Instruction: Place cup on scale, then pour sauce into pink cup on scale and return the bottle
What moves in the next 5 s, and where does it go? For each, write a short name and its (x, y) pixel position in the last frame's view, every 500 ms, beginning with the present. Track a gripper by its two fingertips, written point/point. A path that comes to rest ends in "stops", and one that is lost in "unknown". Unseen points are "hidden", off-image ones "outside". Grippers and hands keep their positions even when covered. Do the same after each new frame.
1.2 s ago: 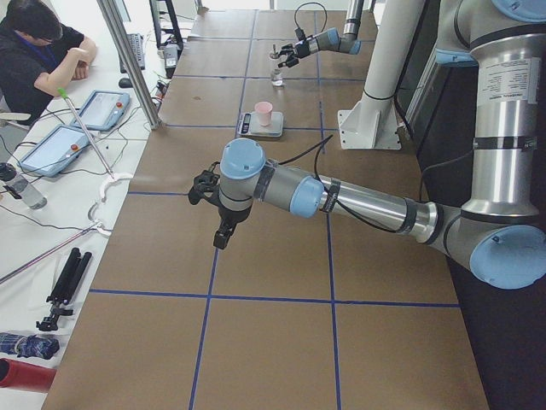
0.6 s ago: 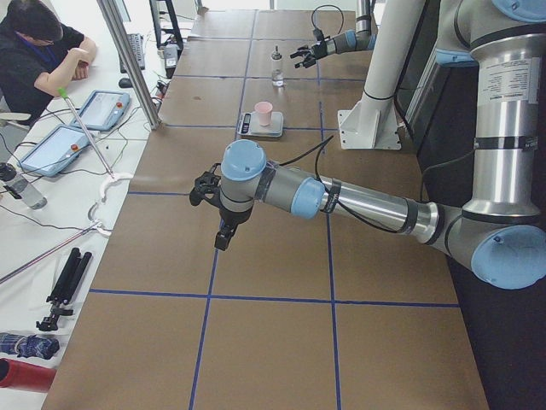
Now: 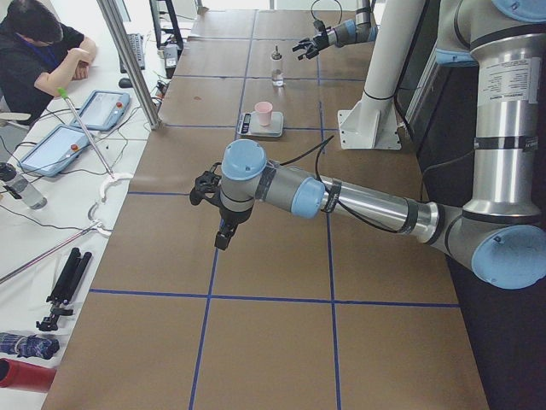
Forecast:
robot's left gripper: (224, 245)/(239, 219) (224, 244)/(239, 218) (224, 243)/(238, 217) (223, 242)/(238, 216) (223, 243)/(238, 217) (224, 244)/(239, 218) (225, 245)/(240, 219) (226, 247)/(240, 221) (229, 253)/(243, 227) (233, 271)/(244, 243) (236, 280)/(246, 251)
robot's right gripper: (303, 62)/(298, 54) (295, 57)/(290, 49) (279, 48)/(275, 40) (257, 36)/(253, 30) (246, 24)/(244, 20) (247, 17)/(245, 13) (247, 12)/(245, 6) (257, 9)/(256, 1) (278, 16)/(277, 10) (282, 20)/(280, 15) (284, 16)/(281, 10)

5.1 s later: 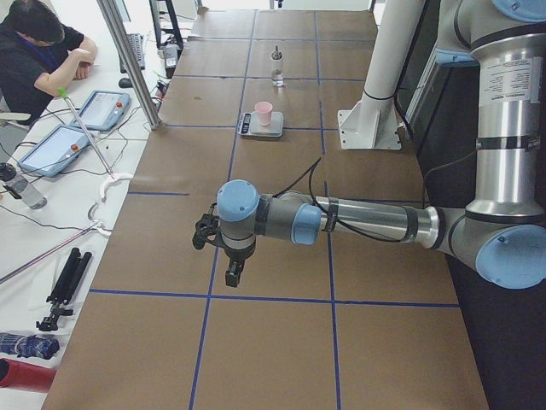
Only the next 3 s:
robot's left gripper: (236, 280)/(246, 252) (238, 280)/(247, 251) (240, 282)/(248, 253) (243, 289)/(250, 259) (243, 291)/(250, 261) (243, 295)/(251, 265) (243, 298)/(250, 268)
robot's right gripper: (285, 13)/(282, 6) (287, 6)/outside (284, 4)/outside (283, 5)/outside stops

